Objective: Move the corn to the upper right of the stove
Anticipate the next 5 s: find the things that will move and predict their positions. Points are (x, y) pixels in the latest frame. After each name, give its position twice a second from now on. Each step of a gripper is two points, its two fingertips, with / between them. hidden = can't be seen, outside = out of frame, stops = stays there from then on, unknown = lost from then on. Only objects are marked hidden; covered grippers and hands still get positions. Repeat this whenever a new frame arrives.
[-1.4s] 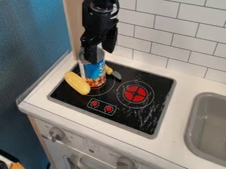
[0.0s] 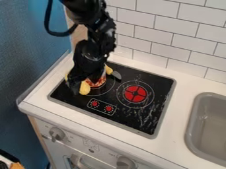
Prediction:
yellow corn cob: (77, 83) (77, 83) (76, 83) (75, 80) (74, 67) (107, 56) (143, 61) (155, 75) (156, 84) (154, 82) (158, 82)
blue-labelled tin can: (93, 68) (92, 64) (91, 61) (90, 59) stops
black robot gripper: (75, 95)/(94, 83) (73, 94)/(91, 83) (71, 94)/(87, 84) (69, 92)/(84, 82) (71, 79)/(85, 69) (100, 64)/(117, 57) (135, 70)/(152, 67) (146, 83)/(164, 82) (146, 86)/(167, 87) (143, 88)/(165, 90) (144, 72)/(168, 71)

